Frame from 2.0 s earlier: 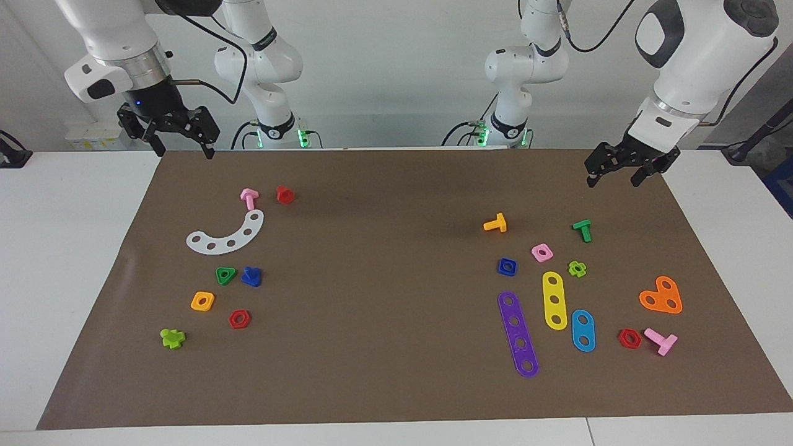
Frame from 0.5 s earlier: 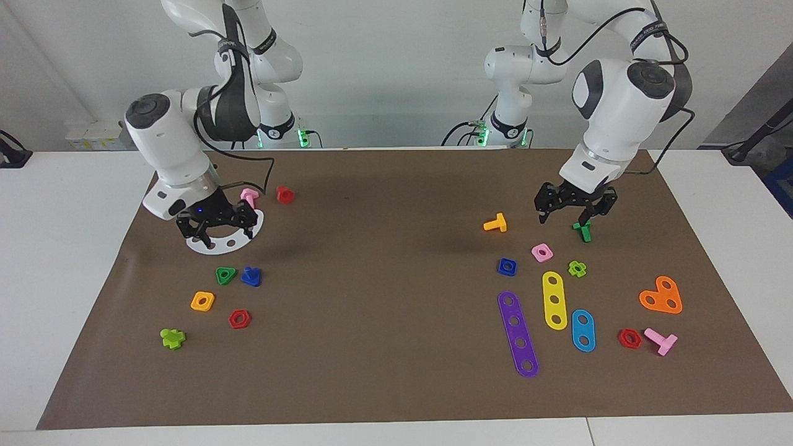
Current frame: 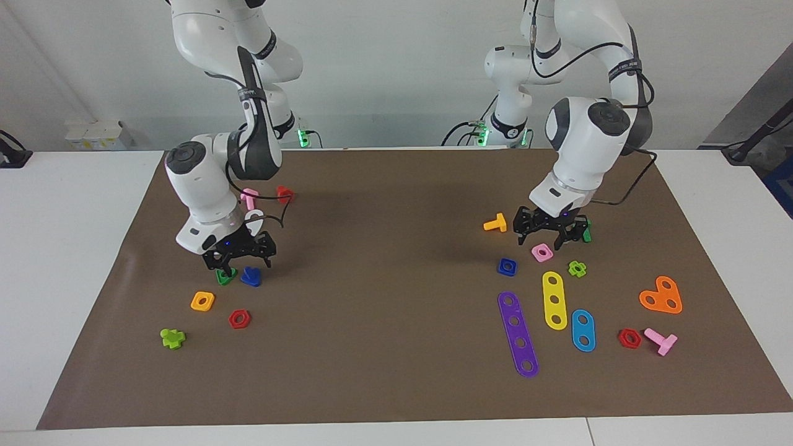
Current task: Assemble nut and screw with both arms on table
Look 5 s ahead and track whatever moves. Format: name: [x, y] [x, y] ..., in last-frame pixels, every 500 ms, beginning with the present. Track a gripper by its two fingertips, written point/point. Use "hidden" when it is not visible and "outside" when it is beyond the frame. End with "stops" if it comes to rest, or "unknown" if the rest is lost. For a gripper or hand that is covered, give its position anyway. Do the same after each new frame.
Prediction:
blue toy screw: [252, 276] [252, 276] [252, 276] [252, 276] [253, 276] [262, 274] [359, 266] [392, 268] [399, 266] stops
blue square nut: [507, 266] [507, 266] [507, 266] [507, 266] [507, 266] [507, 266] [510, 268] [512, 268] [513, 265] [482, 262] [436, 259]
robot's left gripper: [521, 243]/[553, 250] [509, 257]/[534, 263] [495, 263]/[519, 270] [497, 265]/[522, 272] [496, 266]/[520, 274] [501, 268]/[517, 274] [502, 268]/[518, 274] [505, 269]/[521, 272] [502, 268]/[519, 268] [476, 264]/[493, 262] [426, 262]/[443, 260]
robot's right gripper: [234, 279]/[267, 270] [243, 278]/[265, 272] [245, 277]/[260, 273] [245, 277]/[259, 273] [248, 275]/[255, 274] [270, 272]/[278, 271] [357, 264]/[365, 264] [390, 266]/[397, 266] [391, 264]/[406, 265] [306, 249]/[345, 253] [203, 208]/[246, 213]

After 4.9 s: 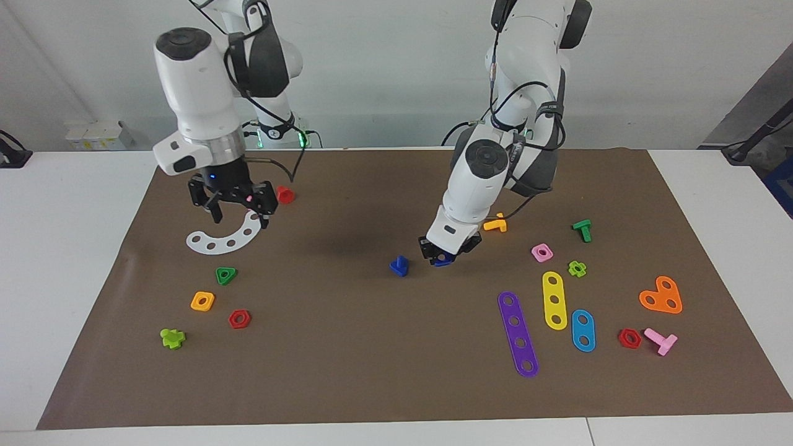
blue square nut: [441, 259] [415, 260] [407, 258] [403, 256] [402, 257] [401, 259] stops
robot's left gripper: [434, 262]/[451, 259] [406, 264]/[423, 261] [397, 260]/[414, 258] [394, 259]/[410, 257] [393, 260]/[409, 258] [393, 262]/[409, 260] [394, 266]/[410, 264] [388, 267]/[418, 263] [418, 272]/[447, 265] [520, 249]/[552, 244] [573, 223]/[605, 219]
robot's right gripper: [220, 220]/[263, 225] [154, 158]/[199, 163] [158, 154]/[203, 159] [157, 154]/[203, 159] [157, 155]/[203, 159] [157, 155]/[203, 159] [158, 155]/[203, 159] [158, 155]/[203, 159] [162, 155]/[207, 159] stops

